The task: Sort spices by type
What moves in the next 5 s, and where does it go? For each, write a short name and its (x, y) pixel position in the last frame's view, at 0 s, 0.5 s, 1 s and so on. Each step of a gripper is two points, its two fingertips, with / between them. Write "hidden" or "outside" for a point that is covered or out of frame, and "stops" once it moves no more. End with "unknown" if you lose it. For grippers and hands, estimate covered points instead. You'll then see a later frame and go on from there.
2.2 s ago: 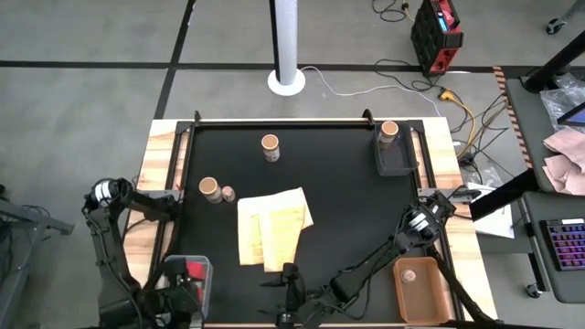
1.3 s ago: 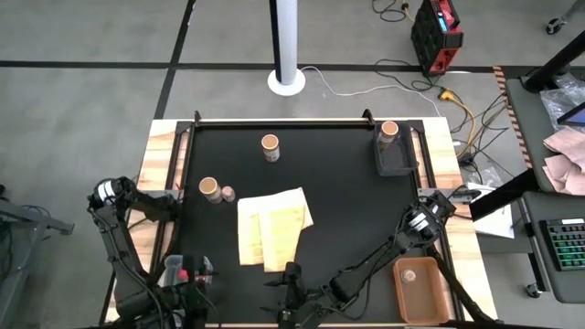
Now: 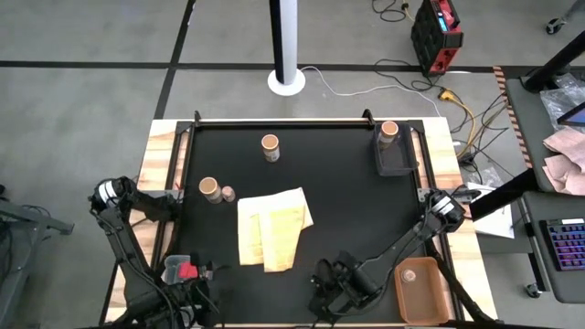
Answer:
left gripper: (230, 266)/(232, 294) (229, 256)/(243, 275) (236, 250)/(239, 273) (240, 262)/(241, 280) (234, 247)/(244, 260) (233, 234)/(243, 247) (238, 221)/(244, 234) (239, 217)/(244, 230) stops
right gripper: (311, 298)/(312, 279) (298, 279)/(302, 257) (288, 251)/(289, 230) (292, 257)/(293, 234) (287, 223)/(288, 201) (288, 225)/(289, 203) (279, 182)/(280, 158) (275, 163)/(275, 140) (270, 162)/(271, 139) stops

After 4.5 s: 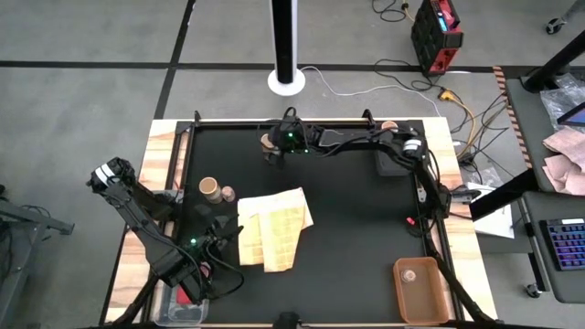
tall spice jar with wooden lid: (271, 148) (271, 148) (271, 148) (271, 148) (270, 149) (270, 151) (284, 166) (330, 160) (371, 150) (397, 148) (397, 146)
left gripper: (239, 214)/(244, 227) (239, 214)/(244, 227) (239, 214)/(244, 227) (239, 214)/(244, 227) (239, 214)/(244, 227) (239, 214)/(245, 227) (240, 215)/(246, 228) (240, 213)/(246, 226) (240, 208)/(248, 220) (242, 204)/(250, 216) (243, 199)/(250, 210)
right gripper: (267, 162)/(268, 139) (266, 160)/(267, 140) (267, 158)/(268, 140) (267, 157)/(268, 140) (266, 158)/(267, 141) (267, 160)/(267, 144) (282, 175)/(283, 159) (327, 171)/(328, 154) (368, 160)/(369, 143) (392, 157)/(393, 141) (392, 155)/(393, 139)

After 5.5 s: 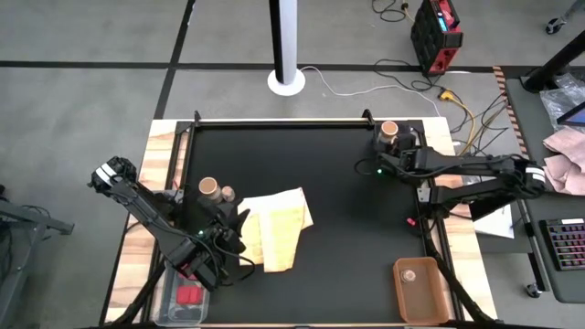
left gripper: (243, 198)/(250, 209) (237, 196)/(250, 205) (236, 196)/(250, 204) (236, 196)/(250, 204) (236, 196)/(250, 204) (236, 196)/(250, 204) (236, 196)/(250, 204) (236, 196)/(250, 204) (242, 202)/(250, 212) (239, 209)/(247, 225) (226, 217)/(239, 241)
right gripper: (390, 157)/(391, 141) (388, 161)/(388, 144) (387, 162)/(388, 145) (387, 162)/(388, 145) (387, 162)/(388, 145) (385, 165)/(386, 144) (385, 165)/(386, 142) (381, 161)/(382, 138) (364, 167)/(366, 144) (348, 188)/(354, 164) (334, 225)/(346, 198)

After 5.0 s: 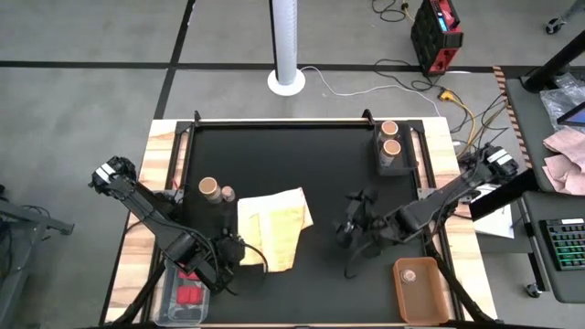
small pinkish spice bottle: (228, 194) (228, 194) hidden hidden hidden hidden hidden hidden (292, 217) (295, 217) (299, 218)
left gripper: (228, 216)/(239, 240) (225, 219)/(235, 232) (228, 187)/(231, 207) (228, 183)/(230, 205) (229, 183)/(229, 204) (229, 186)/(229, 202) (229, 187)/(229, 200) (251, 192)/(249, 205) (279, 204)/(276, 216) (295, 211)/(291, 223) (297, 212)/(293, 224)
right gripper: (335, 223)/(346, 196) (326, 240)/(338, 213) (325, 239)/(337, 212) (324, 238)/(336, 211) (324, 238)/(335, 211) (324, 238)/(335, 211) (324, 238)/(335, 211) (324, 238)/(335, 211) (317, 240)/(329, 214) (304, 239)/(316, 212) (300, 235)/(309, 211)

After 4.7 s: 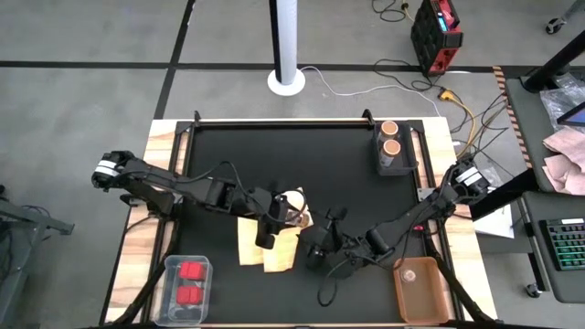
small pinkish spice bottle: (297, 218) (300, 219) (311, 222) (327, 226) (343, 229) (335, 228) (325, 235) (307, 251) (293, 244) (293, 246) (295, 239)
left gripper: (297, 212)/(292, 224) (298, 213)/(293, 225) (299, 213)/(295, 227) (301, 213)/(297, 229) (303, 213)/(300, 232) (315, 219)/(308, 241) (314, 219)/(309, 241) (307, 227)/(297, 257) (305, 232)/(295, 260) (301, 238)/(294, 259) (302, 232)/(297, 250)
right gripper: (299, 237)/(310, 210) (301, 233)/(309, 212) (310, 233)/(318, 217) (325, 236)/(334, 223) (340, 238)/(350, 229) (333, 235)/(343, 227) (323, 243)/(332, 232) (307, 259)/(312, 245) (294, 254)/(297, 237) (292, 257)/(296, 236) (292, 254)/(300, 229)

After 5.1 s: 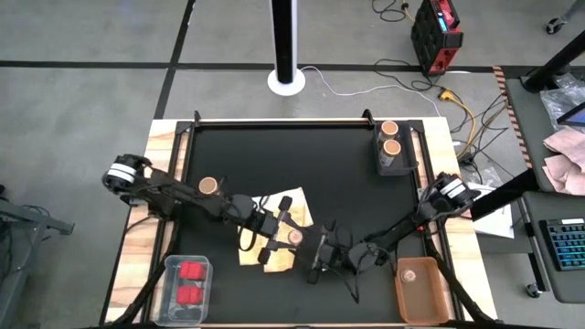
small pinkish spice bottle: (295, 237) (279, 234) (275, 241) (289, 252) (294, 252) (294, 253) (296, 251) (299, 247) (318, 242) hidden (413, 283)
left gripper: (303, 230)/(298, 248) (288, 229)/(283, 245) (282, 237)/(277, 252) (294, 247)/(288, 261) (298, 246)/(292, 261) (299, 248)/(292, 263) (300, 245)/(293, 262) (304, 238)/(296, 259) (309, 230)/(301, 255) (301, 209)/(296, 232) (297, 205)/(292, 229)
right gripper: (292, 253)/(301, 228) (292, 256)/(294, 231) (289, 257)/(286, 233) (285, 262)/(285, 238) (287, 261)/(288, 239) (289, 261)/(291, 243) (291, 259)/(295, 244) (294, 254)/(298, 239) (314, 249)/(317, 235) (360, 268)/(362, 253) (401, 287)/(405, 272)

